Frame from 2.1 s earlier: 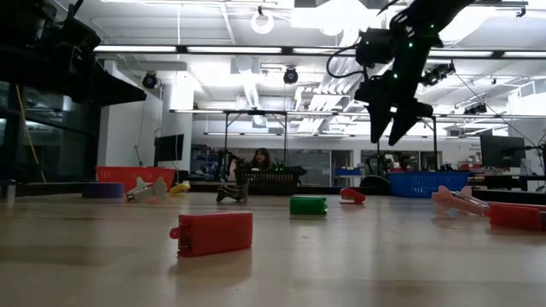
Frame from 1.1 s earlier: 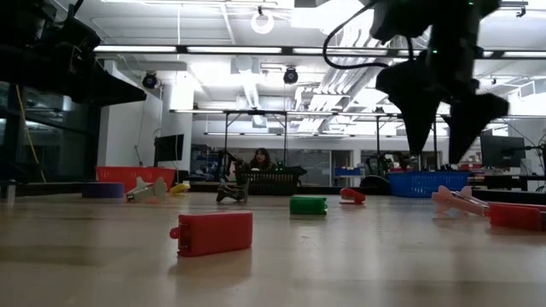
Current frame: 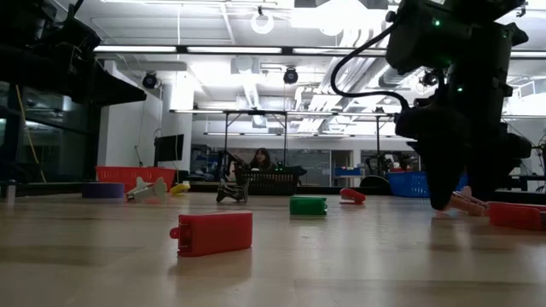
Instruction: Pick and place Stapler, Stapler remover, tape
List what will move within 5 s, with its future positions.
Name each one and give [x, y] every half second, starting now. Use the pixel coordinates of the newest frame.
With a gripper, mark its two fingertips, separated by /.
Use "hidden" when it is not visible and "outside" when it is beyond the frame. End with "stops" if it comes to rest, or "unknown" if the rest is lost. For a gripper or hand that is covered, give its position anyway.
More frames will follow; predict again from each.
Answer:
pink staple remover: [459, 201] [461, 201] [455, 193] [425, 166] [411, 150] [415, 150] [411, 161] hidden hidden hidden hidden
robot's right gripper: [436, 211]/[470, 213] [446, 213]/[468, 213] [444, 200]/[457, 203] [411, 168]/[420, 172] [394, 148]/[403, 150] [412, 145]/[421, 146] [401, 163]/[409, 163] [406, 176]/[416, 174] [403, 175]/[421, 172] [402, 158]/[425, 154] [380, 139]/[396, 138]

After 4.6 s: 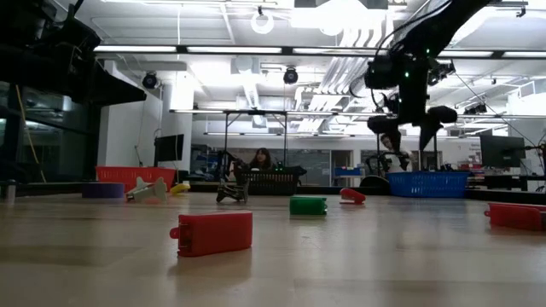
small red stapler: [352, 196] [352, 196] [352, 196] [352, 196] [352, 196] [352, 196] [352, 196] [352, 196] [352, 196] [345, 161] [339, 126]
robot's left gripper: [144, 100]/[142, 97] [144, 100]/[142, 98] [144, 100]/[142, 98] [144, 100]/[142, 97] [144, 100]/[142, 98] [144, 100]/[142, 98] [144, 100]/[142, 97] [144, 100]/[142, 98] [144, 100]/[142, 98] [144, 100]/[142, 97] [146, 77]/[149, 73]
robot's right gripper: [398, 154]/[420, 151] [379, 137]/[394, 136] [384, 134]/[379, 141] [385, 163]/[376, 168] [381, 193]/[371, 189] [372, 208]/[363, 205] [363, 204]/[357, 202] [359, 202]/[355, 200] [358, 201]/[356, 200] [352, 181]/[352, 183] [343, 123]/[343, 127]

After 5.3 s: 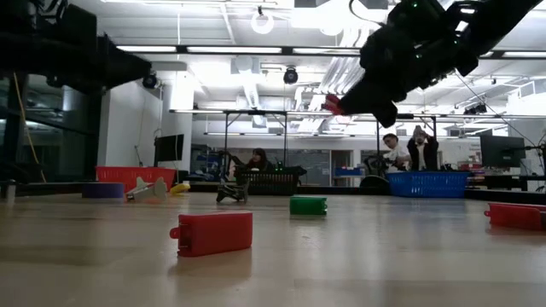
small red stapler: [335, 105] [312, 47] [300, 2] hidden hidden hidden hidden hidden hidden hidden [275, 39]
robot's left gripper: [151, 71]/[152, 64] [207, 45]/[209, 36] outside outside outside outside outside outside outside outside [280, 45]/[282, 42]
robot's right gripper: [338, 107]/[339, 111] [315, 51]/[315, 55] [307, 5]/[307, 10] outside outside outside outside outside outside outside [316, 11]/[319, 21]

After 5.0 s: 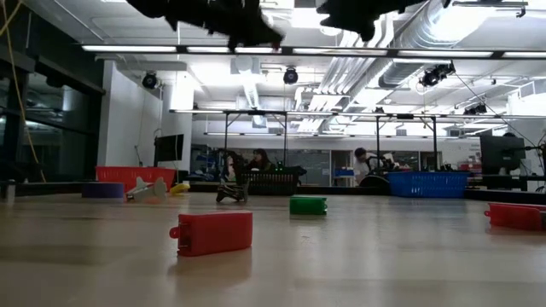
small red stapler: [275, 39] [202, 106] [161, 149] [150, 163] hidden hidden hidden hidden hidden hidden hidden
robot's left gripper: [280, 45]/[282, 42] [195, 121]/[198, 122] [161, 151]/[164, 153] [153, 163]/[156, 165] [150, 164]/[153, 166] [149, 162]/[156, 168] [178, 151]/[183, 155] [209, 136]/[214, 140] [214, 136]/[217, 138] stops
robot's right gripper: [316, 11]/[319, 21] [320, 23]/[323, 33] [321, 27]/[325, 36] [321, 27]/[325, 36] [321, 27]/[325, 36] [322, 32]/[326, 41] [336, 56]/[341, 68] [397, 87]/[405, 100] [448, 115]/[465, 123] [505, 156]/[527, 161] [516, 194]/[535, 198]

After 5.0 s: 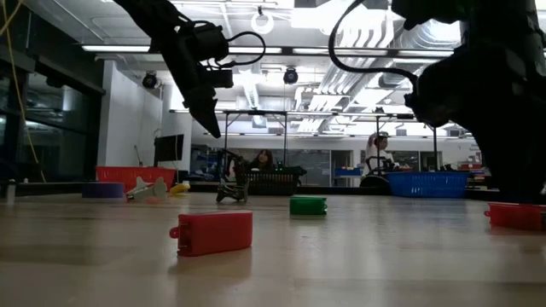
red rectangular stapler: [517, 217] [517, 217] [518, 217] [507, 212] [434, 155] [333, 50] [311, 9] hidden hidden hidden hidden
robot's left gripper: [218, 136]/[219, 137] [215, 138]/[215, 139] [214, 138]/[214, 139] [213, 138]/[214, 139] [229, 132]/[229, 130] [273, 70]/[265, 57] [295, 24]/[287, 10] [296, 15]/[289, 0] outside outside [302, 9]/outside
robot's right gripper: [516, 194]/[535, 198] [490, 195]/[507, 199] [505, 224]/[519, 225] [502, 224]/[512, 225] [413, 164]/[418, 168] [319, 40]/[322, 46] [304, 1]/[305, 7] outside outside outside outside

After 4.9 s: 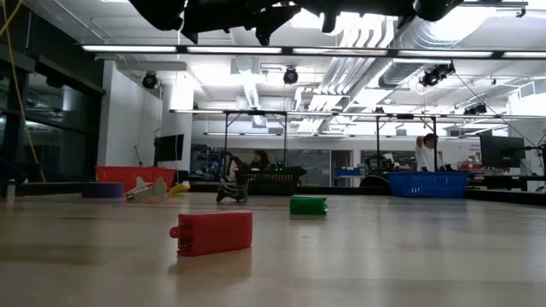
red rectangular stapler: hidden hidden hidden hidden hidden [282, 41] [254, 82] [196, 126] [152, 149] [139, 159] hidden
robot's left gripper: [302, 7]/outside [302, 10]/outside [301, 9]/[300, 2] [301, 15]/[300, 8] [301, 13]/[300, 8] [299, 30]/[299, 25] [262, 97]/[265, 95] [181, 140]/[184, 142] [145, 152]/[149, 154] [128, 162]/[133, 165] [129, 164]/[135, 167]
robot's right gripper: outside outside outside/[284, 2] outside/[284, 5] outside/[285, 5] outside outside/[327, 1] outside/[334, 8] [328, 1]/[336, 14] [328, 3]/[336, 15] [329, 7]/[336, 19]

